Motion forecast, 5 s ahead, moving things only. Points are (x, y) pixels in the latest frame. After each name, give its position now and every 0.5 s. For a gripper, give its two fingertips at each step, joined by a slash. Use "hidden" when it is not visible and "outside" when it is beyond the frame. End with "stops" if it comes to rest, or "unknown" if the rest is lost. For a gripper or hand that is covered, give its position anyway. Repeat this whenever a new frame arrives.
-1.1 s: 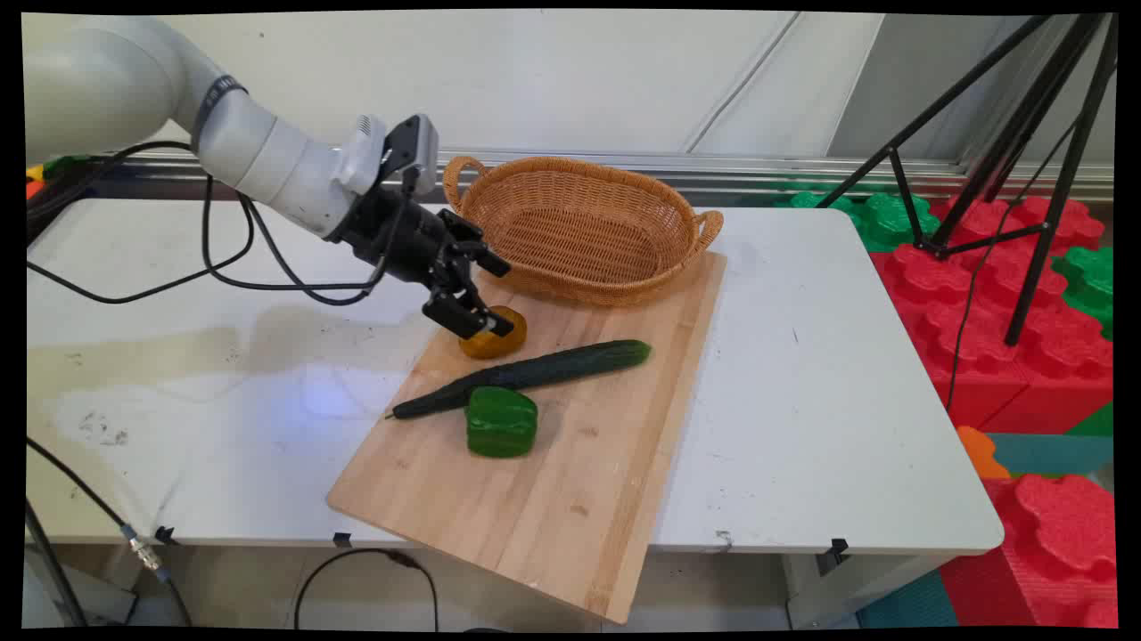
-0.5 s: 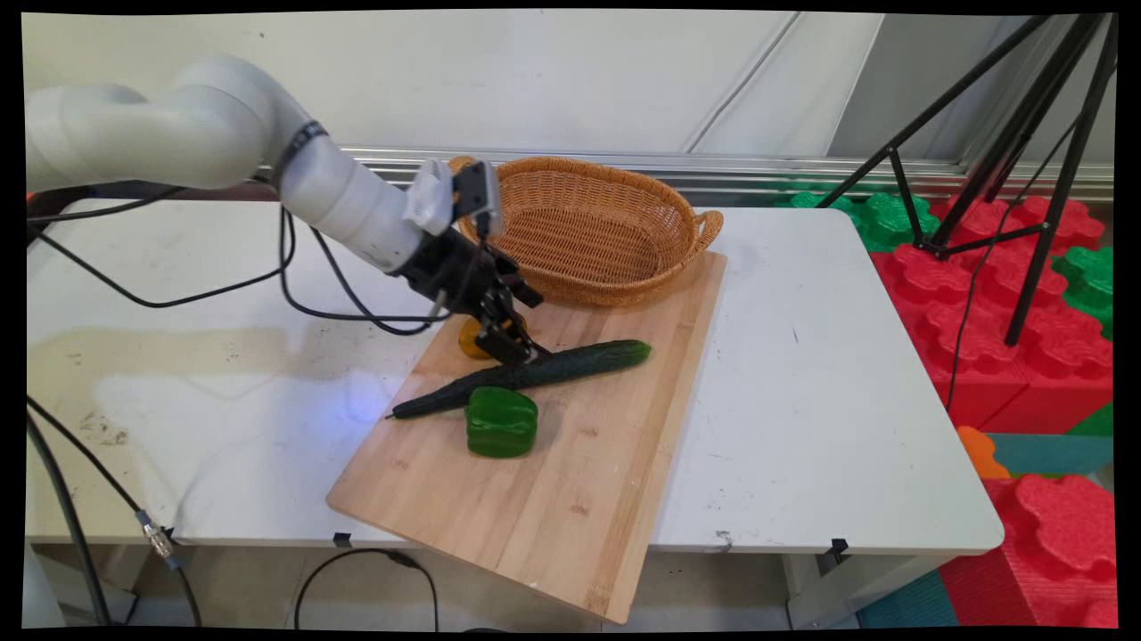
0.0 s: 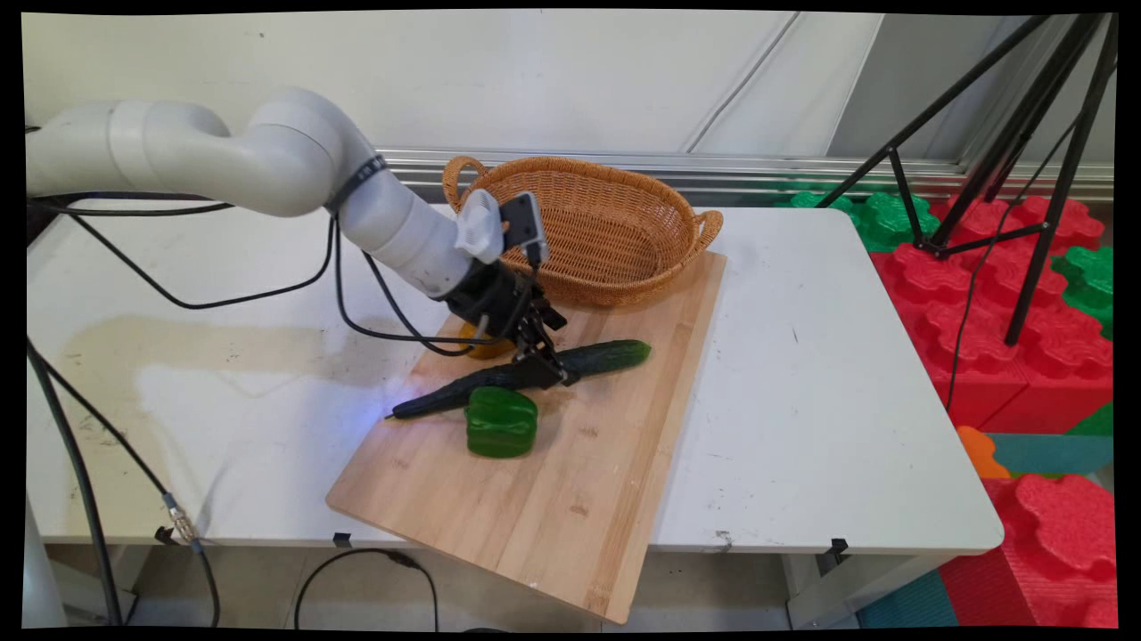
dark green cucumber: (522, 374) (522, 374) (524, 374) (526, 372) (531, 363) (515, 340) (496, 302) (491, 239) (507, 182) (537, 154) (551, 158)
black two-finger gripper: (572, 381)/(563, 322) (589, 386)/(577, 330) (599, 379)/(592, 345) (601, 373)/(594, 343) (606, 365)/(599, 333) (594, 340)/(588, 309) (572, 301)/(571, 270) (560, 235)/(559, 200) (570, 176)/(567, 141) (598, 149)/(595, 115) (612, 155)/(608, 123)

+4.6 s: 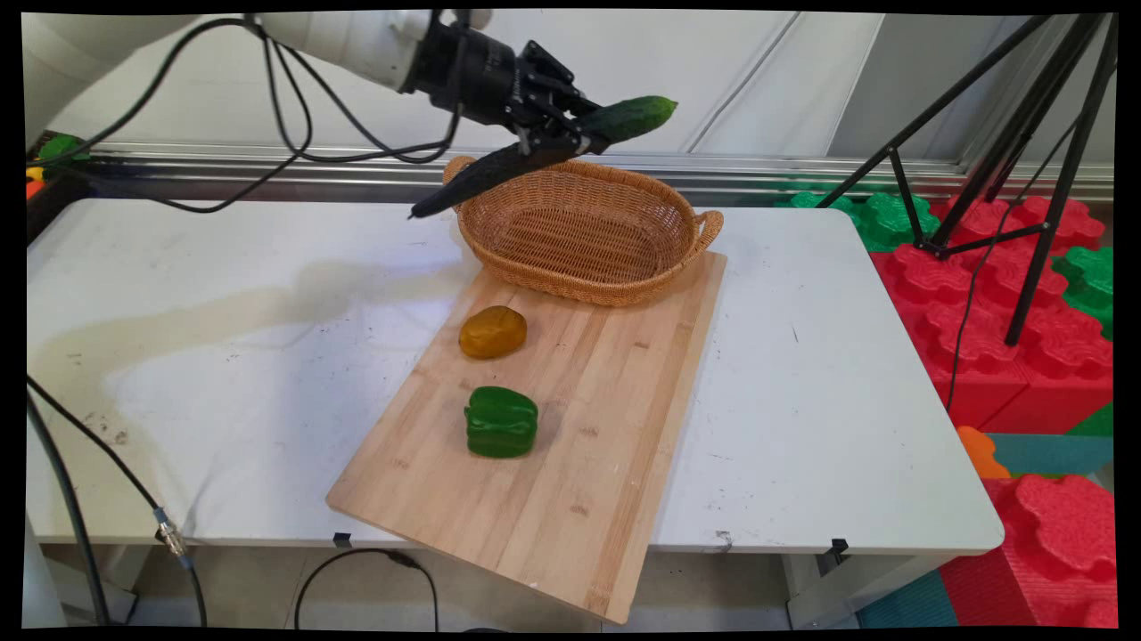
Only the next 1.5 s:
dark green cucumber: (544, 150) (553, 160) (562, 171) (570, 182)
black two-finger gripper: (604, 144)/(601, 110) (613, 158)/(610, 126) (623, 171)/(619, 142) (631, 183)/(628, 157)

